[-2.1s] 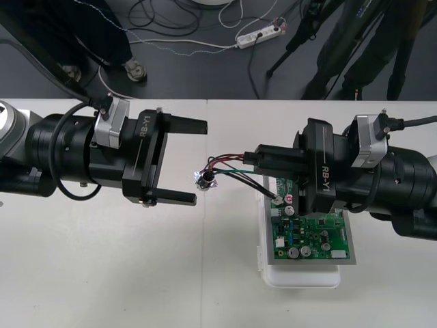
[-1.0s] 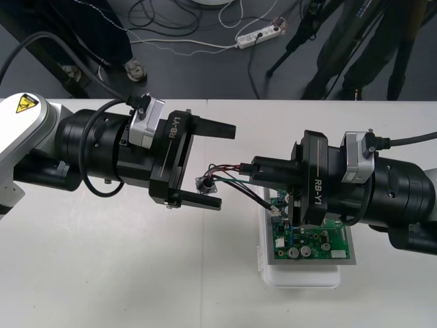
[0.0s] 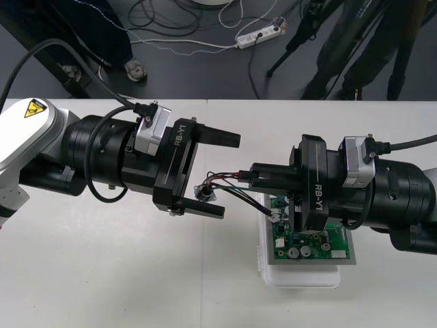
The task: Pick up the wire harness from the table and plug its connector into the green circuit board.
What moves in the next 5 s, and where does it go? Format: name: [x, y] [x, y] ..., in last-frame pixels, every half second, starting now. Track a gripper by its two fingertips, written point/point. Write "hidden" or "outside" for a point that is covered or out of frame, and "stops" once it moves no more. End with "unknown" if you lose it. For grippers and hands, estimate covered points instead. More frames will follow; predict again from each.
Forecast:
wire harness: [231, 191] [231, 190] [232, 191] [234, 192] [234, 191] [234, 189] [223, 184] [205, 188] [196, 202] [192, 210] [193, 220]
robot's left gripper: [220, 214]/[235, 151] [223, 212]/[239, 149] [229, 189]/[234, 168] [232, 180]/[232, 178] [232, 179]/[232, 178] [232, 178]/[232, 177] [219, 165]/[219, 163] [193, 174]/[193, 172] [182, 193]/[182, 191] [183, 204]/[183, 203] [185, 215]/[185, 214]
robot's right gripper: [249, 176]/[250, 170] [249, 176]/[250, 169] [249, 176]/[250, 170] [250, 176]/[251, 169] [251, 183]/[251, 165] [251, 210]/[253, 140] [251, 213]/[252, 143] [274, 242]/[263, 177] [302, 235]/[290, 177] [323, 221]/[317, 169] [355, 203]/[354, 155]

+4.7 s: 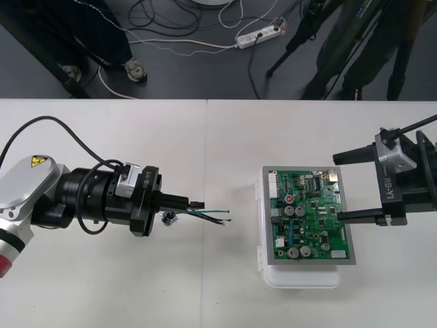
wire harness: [191, 214] [194, 223] [198, 226] [208, 226] [219, 225] [229, 224] [238, 223] stops
robot's left gripper: [184, 210]/[184, 209] [186, 221]/[186, 220] [190, 223]/[190, 222] [199, 225]/[199, 224] [213, 226]/[213, 225] [228, 221]/[229, 220] [241, 220]/[241, 219] [246, 222]/[246, 221] [250, 225]/[250, 223] stops
robot's right gripper: [337, 210]/[333, 160] [364, 200]/[364, 154] [376, 202]/[378, 157] [366, 218]/[363, 175] [362, 229]/[353, 185] [360, 238]/[349, 195] [359, 241]/[348, 198] [355, 237]/[347, 194] [349, 239]/[344, 197] [346, 239]/[341, 196] [345, 239]/[341, 197]

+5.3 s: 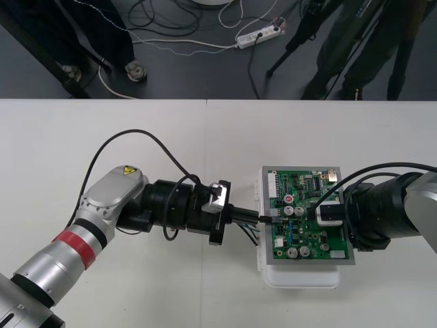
robot's left gripper: [253, 224]/[253, 223] [256, 224]/[256, 223] [257, 224]/[257, 223] [257, 224]/[257, 223] [251, 231]/[254, 203] [216, 222]/[218, 186] [167, 214]/[172, 173] [115, 196]/[122, 154] [87, 189]/[98, 144] [69, 180]/[86, 133] [53, 173]/[69, 118]
robot's right gripper: [345, 239]/[339, 197] [346, 239]/[339, 197] [346, 239]/[339, 197] [346, 239]/[339, 197] [346, 239]/[339, 196] [348, 236]/[341, 194] [360, 231]/[353, 188] [380, 215]/[374, 168] [376, 207]/[369, 156] [372, 207]/[363, 154] [369, 207]/[360, 152]

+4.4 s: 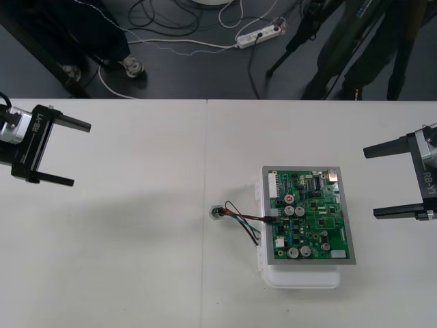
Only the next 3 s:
robot's left gripper: [70, 182]/[87, 135] [56, 171]/[73, 118] [64, 177]/[76, 120] [77, 197]/[91, 141] [80, 201]/[94, 147] [78, 204]/[92, 151] [78, 204]/[92, 151]

